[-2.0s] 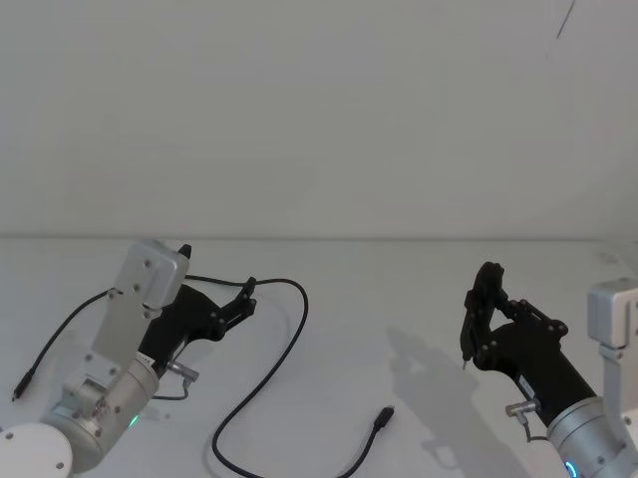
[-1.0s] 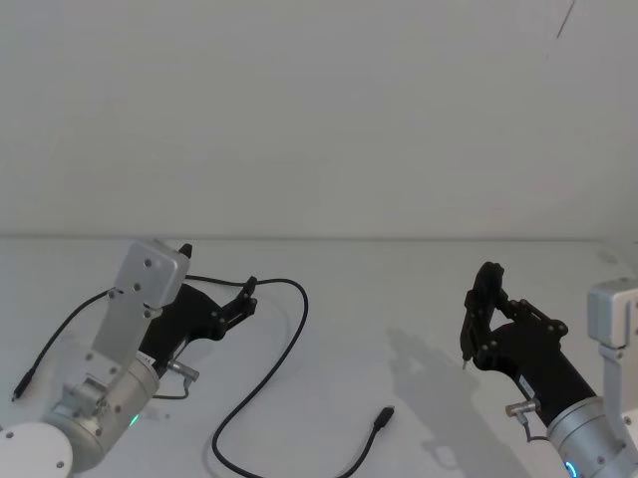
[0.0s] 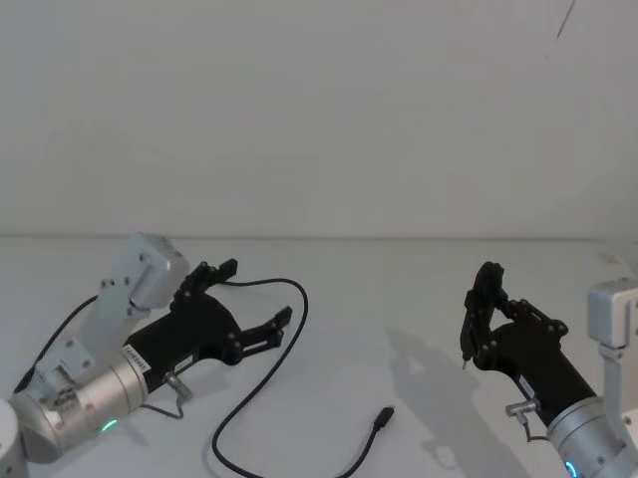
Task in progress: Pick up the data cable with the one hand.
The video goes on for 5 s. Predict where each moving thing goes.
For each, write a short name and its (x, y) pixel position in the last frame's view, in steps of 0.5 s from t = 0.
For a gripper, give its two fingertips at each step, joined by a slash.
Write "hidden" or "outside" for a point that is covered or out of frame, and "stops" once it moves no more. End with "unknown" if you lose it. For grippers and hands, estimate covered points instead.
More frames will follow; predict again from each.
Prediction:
black data cable: (217, 361) (217, 361) (217, 361) (217, 361) (217, 361) (217, 361) (217, 361) (216, 359) (213, 355) (214, 348) (221, 332)
black voltage tester pen: (480, 312) (480, 312) (480, 312) (479, 311) (479, 309) (479, 309) (479, 310) (480, 311) (480, 311) (485, 304) (498, 281)
robot's left gripper: (241, 261)/(293, 311) (265, 296)/(304, 359) (276, 337)/(303, 411) (286, 372)/(306, 451) (297, 393)/(317, 472) (311, 411)/outside (320, 422)/outside (326, 439)/(337, 475) (328, 454)/(329, 459) (334, 441)/(335, 446) (356, 395)/(358, 401)
robot's right gripper: (473, 291)/(493, 286) (473, 291)/(493, 286) (473, 291)/(493, 286) (473, 291)/(493, 286) (473, 291)/(493, 286) (473, 291)/(493, 286) (473, 291)/(493, 286) (473, 291)/(493, 286) (473, 291)/(493, 286) (478, 286)/(497, 281) (494, 260)/(514, 256)

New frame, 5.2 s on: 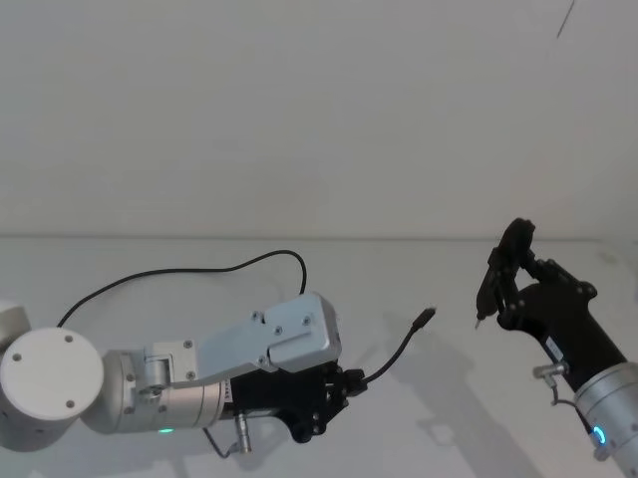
black data cable: (225, 324) (231, 315) stops
black voltage tester pen: (503, 269) (516, 224) (532, 199) (524, 199) (516, 202) (509, 201) (505, 200) (504, 200) (510, 197) (518, 195) (514, 202)
robot's left gripper: (367, 378)/(368, 384) (380, 358)/(381, 364) (384, 353)/(385, 359) stops
robot's right gripper: (499, 247)/(519, 243) (513, 201)/(534, 197) (530, 175)/(550, 171) (523, 173)/(542, 171) (515, 175)/(534, 173) (508, 179)/(527, 177) (503, 181)/(522, 179) (501, 181)/(519, 179) (511, 173)/(530, 170) (522, 169)/(541, 166) (512, 178)/(531, 175)

